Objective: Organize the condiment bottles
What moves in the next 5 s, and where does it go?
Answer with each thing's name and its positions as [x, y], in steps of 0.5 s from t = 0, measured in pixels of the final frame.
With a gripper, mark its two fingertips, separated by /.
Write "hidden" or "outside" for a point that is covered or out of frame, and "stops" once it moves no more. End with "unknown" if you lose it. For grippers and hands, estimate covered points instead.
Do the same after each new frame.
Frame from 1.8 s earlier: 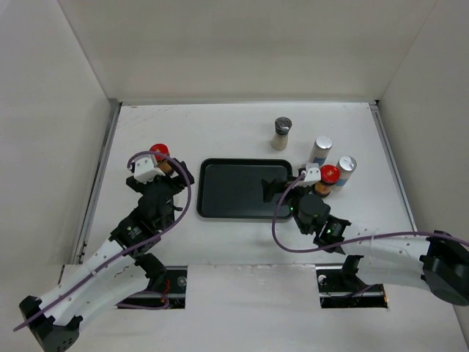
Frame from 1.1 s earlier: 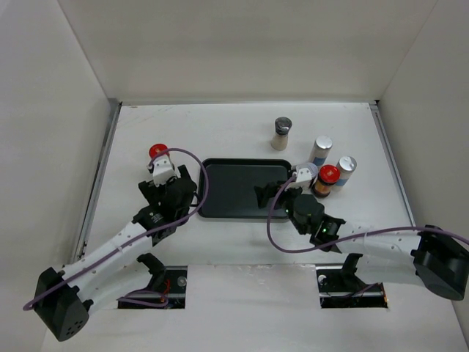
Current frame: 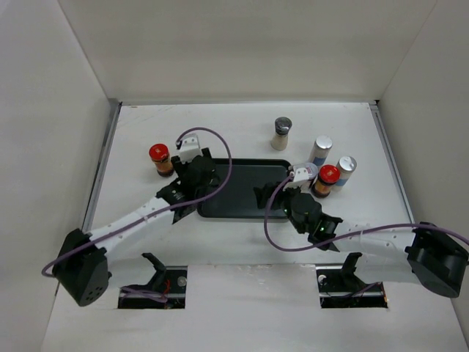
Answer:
grey-capped grinder: [281, 133] [281, 133] [281, 133] [281, 133] [271, 142] [253, 156] [238, 165] stops
red-lidded sauce jar: [325, 181] [325, 181] [325, 181] [325, 181] [325, 181] [325, 181] [325, 181] hidden hidden hidden [321, 194]
robot's left gripper: [190, 165]/[206, 161] [206, 160]/[222, 158] [200, 153]/[226, 148] [185, 168]/[210, 163] [184, 168]/[209, 163] [183, 167]/[207, 161] [182, 168]/[206, 162] [183, 168]/[207, 162] [189, 170]/[212, 165] stops
robot's right gripper: [254, 187]/[275, 182] [267, 177]/[289, 175] [273, 156]/[286, 157] [273, 124]/[296, 126] [276, 128]/[292, 129] [235, 150]/[252, 147] [230, 158]/[247, 154] [262, 133]/[286, 133] [312, 172]/[337, 181] [317, 171]/[340, 182] [320, 177]/[339, 186]

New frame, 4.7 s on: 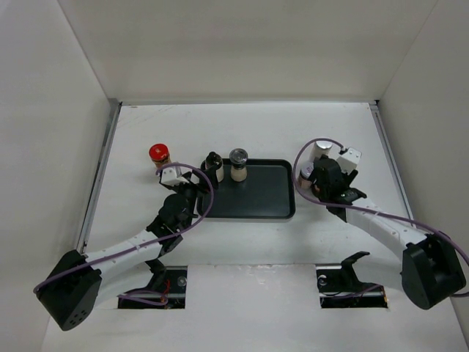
red-lidded sauce jar: [161, 160] [161, 160] [161, 160] [161, 160] [161, 160] [161, 160] hidden hidden hidden hidden [247, 172]
red-lidded sauce jar: hidden [321, 194] [275, 178] [262, 164] [280, 161] stops
robot's left gripper: [190, 171]/[214, 166] [190, 170]/[213, 165] [182, 168]/[205, 161] [179, 168]/[203, 160] [179, 169]/[202, 162] [156, 160]/[181, 147] [146, 156]/[169, 143] [150, 161]/[172, 151] [152, 159]/[169, 152] [193, 168]/[214, 169] [240, 168]/[259, 172]
robot's right gripper: [319, 171]/[337, 180] [314, 184]/[335, 191] [265, 167]/[285, 168] [254, 155]/[273, 155] [273, 152]/[292, 154] [276, 144]/[301, 148] [267, 179]/[290, 178] [263, 180]/[286, 178] [264, 181]/[287, 179] [274, 173]/[297, 172] [297, 163]/[320, 168]

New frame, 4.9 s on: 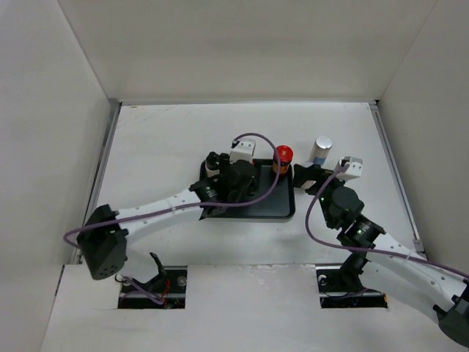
red-lidded sauce jar: [247, 172] hidden hidden hidden [261, 161] stops
silver-capped blue-label shaker: [320, 153] [320, 153] [320, 153] [320, 153] [320, 153] hidden [320, 153] [284, 144] [236, 175] [218, 193] [217, 195]
robot's left gripper: [235, 170]/[254, 174] [252, 156]/[269, 159] [250, 152]/[273, 155] [252, 137]/[280, 138] [221, 151]/[233, 152] [176, 170]/[194, 165] [176, 171]/[195, 166] [168, 175]/[188, 167] [150, 183]/[167, 168] [152, 184]/[170, 170] [154, 184]/[171, 169]
robot's right gripper: [295, 164]/[318, 168] [297, 165]/[320, 169] [296, 166]/[319, 170] [298, 166]/[321, 171] [306, 166]/[325, 172] [315, 135]/[339, 144] [312, 138]/[333, 144] [299, 123]/[318, 126] [214, 168]/[231, 161] [207, 185]/[224, 177] [245, 160]/[270, 157]

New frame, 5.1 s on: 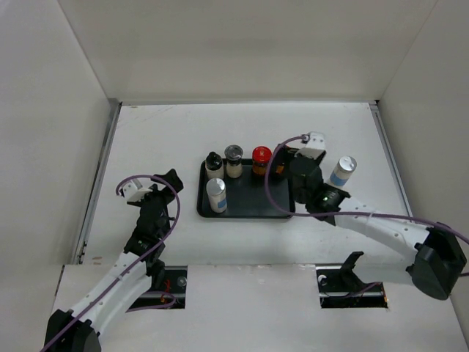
silver-capped blue-label shaker: [341, 173] [341, 173] [341, 173] [341, 173] [341, 173] [341, 173] hidden [299, 177] [285, 188] [280, 191] [280, 191]
robot's left gripper: [154, 184]/[172, 169] [158, 183]/[176, 170] [159, 183]/[177, 170] [160, 182]/[177, 170] [160, 182]/[177, 170] [163, 184]/[181, 172] [166, 184]/[184, 172] [165, 185]/[185, 173] [158, 186]/[178, 171] [156, 185]/[177, 169] [154, 179]/[176, 162]
robot's right gripper: [273, 153]/[299, 157] [298, 167]/[322, 173] [299, 171]/[317, 174] [237, 189]/[255, 184] [232, 192]/[256, 186] [333, 145]/[358, 158] [340, 159]/[364, 170] [316, 157]/[334, 162] [275, 181]/[293, 180] [270, 179]/[295, 177] [310, 162]/[332, 170]

